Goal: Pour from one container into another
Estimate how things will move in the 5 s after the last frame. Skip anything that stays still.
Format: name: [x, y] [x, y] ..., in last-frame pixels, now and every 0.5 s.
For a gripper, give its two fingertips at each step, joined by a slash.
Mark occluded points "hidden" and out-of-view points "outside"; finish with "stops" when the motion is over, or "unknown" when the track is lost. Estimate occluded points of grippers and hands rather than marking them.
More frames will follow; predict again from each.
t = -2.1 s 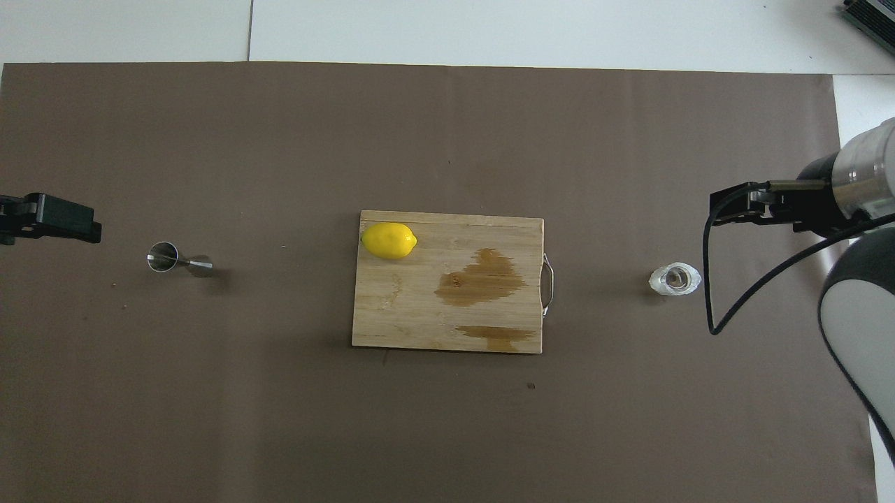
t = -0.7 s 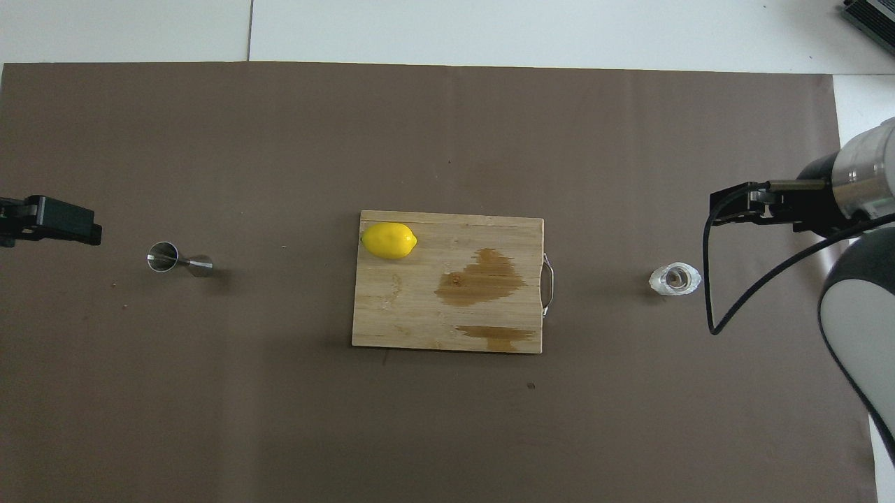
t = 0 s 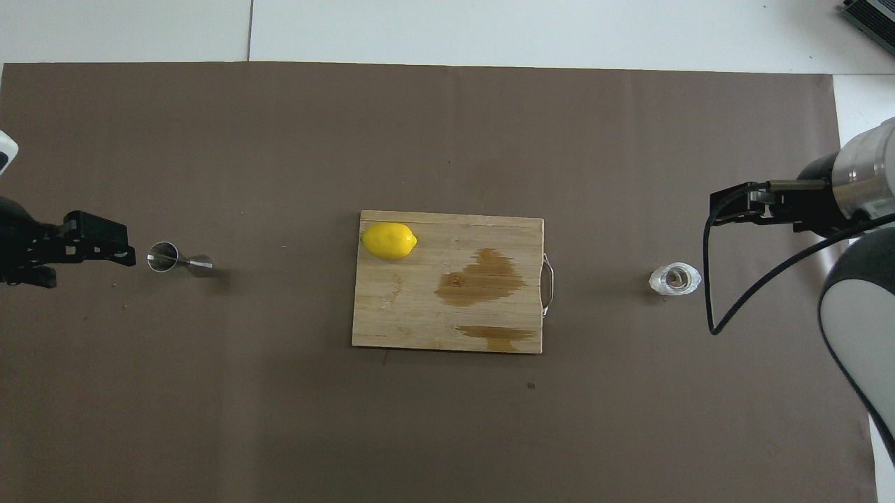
robot's left gripper: [130, 276]/[64, 302] [161, 269]/[110, 304] [155, 265]/[115, 310] [168, 251]/[140, 301] [163, 238]/[144, 291] [167, 233]/[154, 287] [171, 236]/[161, 289] [175, 237]/[166, 290] [175, 236]/[166, 289] [178, 243]/[172, 283] [174, 245]/[169, 282]

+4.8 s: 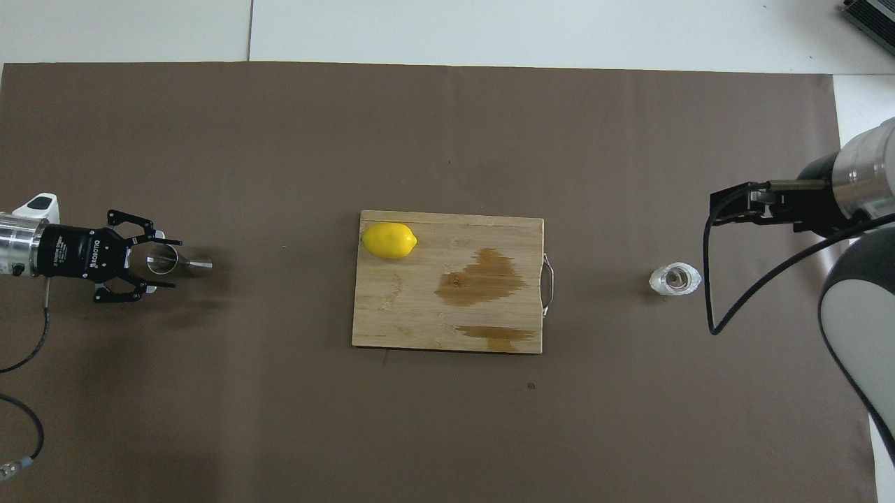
metal jigger: [178, 260] [176, 261] [178, 261] [198, 256] [231, 244] [336, 248] [396, 249] [438, 253] [464, 261] [470, 268] [458, 274]
robot's left gripper: [178, 244]/[172, 282] [175, 250]/[171, 277] [176, 246]/[173, 274] [202, 241]/[198, 268] [242, 224]/[236, 255] [338, 227]/[334, 260] [436, 226]/[440, 256] [463, 238]/[471, 266] [470, 248]/[477, 275] [472, 253]/[479, 280] [470, 249]/[478, 284]

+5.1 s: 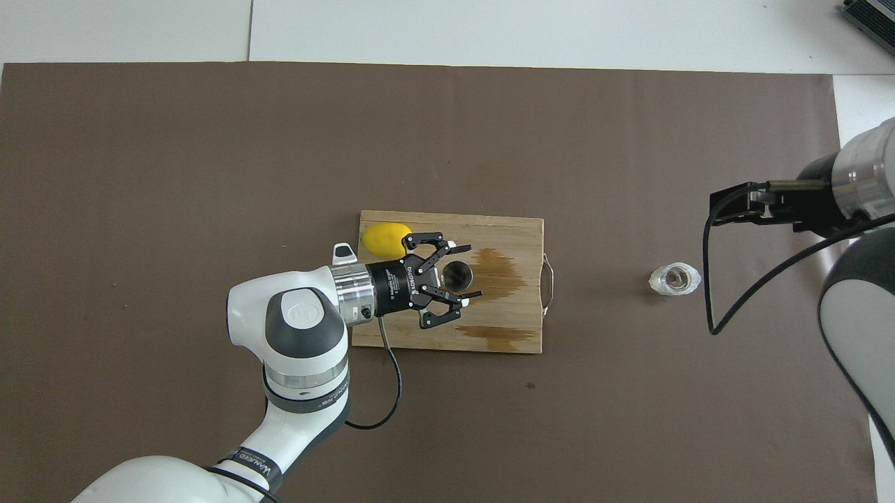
robot's left gripper: [468, 247]/[478, 286] [467, 235]/[480, 290] [465, 224]/[478, 286] [433, 222]/[430, 285] [399, 238]/[376, 293] [365, 235]/[318, 269] [317, 225]/[254, 242] [195, 244]/[127, 260] [136, 240]/[60, 236] [133, 241]/[58, 239] [114, 242]/[38, 247]
robot's right gripper: [793, 222]/[716, 217] [793, 222]/[716, 217] [793, 222]/[716, 217] [793, 222]/[716, 216] [814, 228]/[738, 222] [774, 245]/[713, 270] [767, 241]/[734, 291] [709, 239]/[703, 290] [689, 252]/[686, 302] [678, 259]/[676, 307] [668, 266]/[667, 304]

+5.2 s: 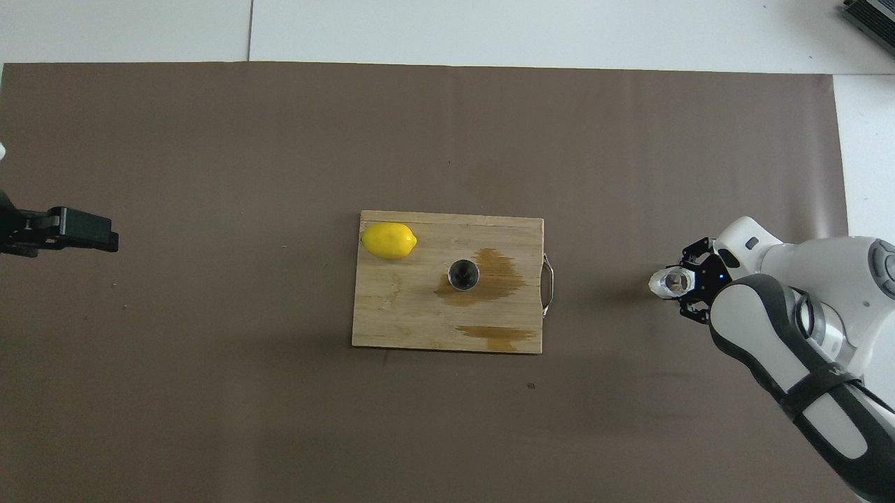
small clear glass: [673, 282] [654, 270] [607, 254] [569, 248] [548, 248] [528, 254] hidden hidden [508, 256] stops
robot's left gripper: [108, 241]/[32, 247] [113, 246]/[37, 252] [107, 251]/[30, 256] [109, 251]/[32, 257] [109, 252]/[31, 257] [109, 252]/[31, 257] [107, 249]/[30, 253] [102, 247]/[24, 251] [90, 246]/[9, 251] stops
robot's right gripper: [666, 271]/[665, 297] [651, 260]/[650, 286] [604, 244]/[600, 271] [569, 237]/[562, 265] [543, 239]/[536, 268] [524, 243]/[520, 272] [512, 246]/[509, 275] [498, 250]/[497, 280] [496, 245]/[500, 274] [496, 240]/[501, 270] [488, 245]/[490, 275]

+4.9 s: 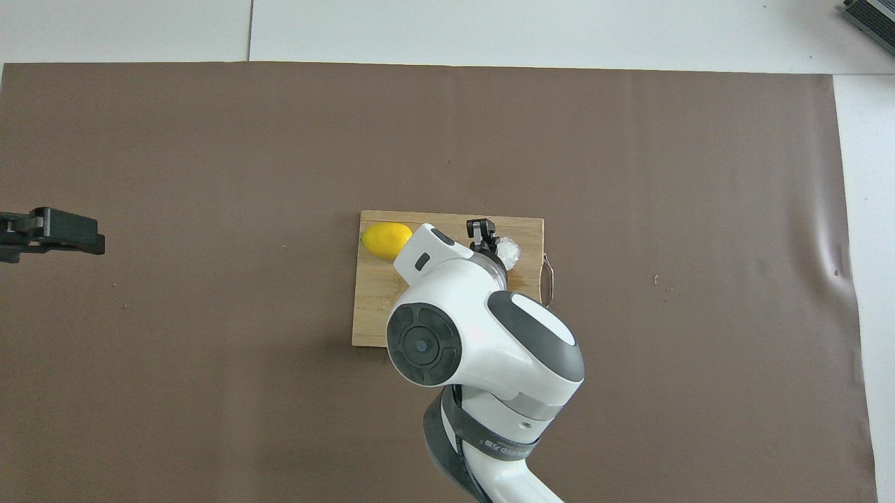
small clear glass: [502, 254] [496, 258] hidden hidden [532, 255] [608, 270] [640, 276] [645, 275] stops
robot's right gripper: [489, 244]/[492, 273] [485, 249]/[485, 279] [499, 239]/[499, 269] [517, 239]/[517, 269] [555, 250]/[556, 277] [612, 260]/[616, 286] [638, 266]/[642, 292] [652, 250]/[654, 301] [724, 210]/[701, 268] [771, 176]/[713, 211] [779, 229]/[708, 219]

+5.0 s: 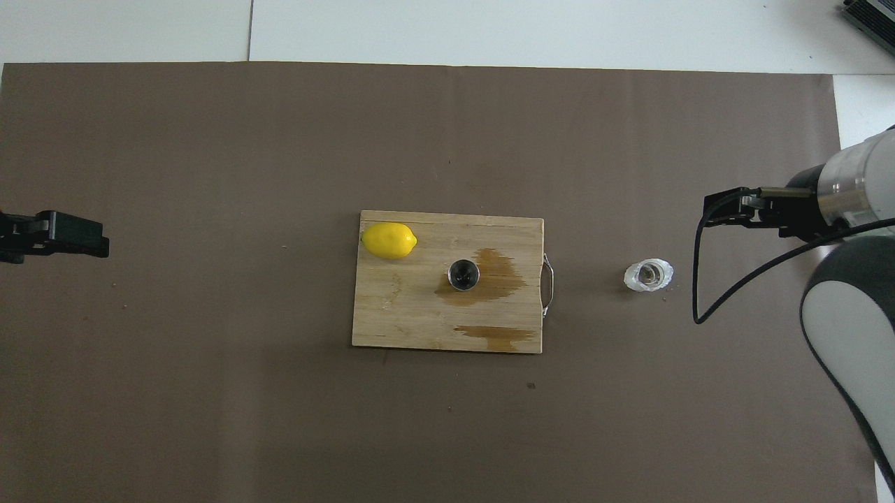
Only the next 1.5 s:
robot's right gripper: [778, 228]/[707, 219] [787, 243]/[714, 231] [791, 244]/[718, 231] [806, 252]/[732, 238]

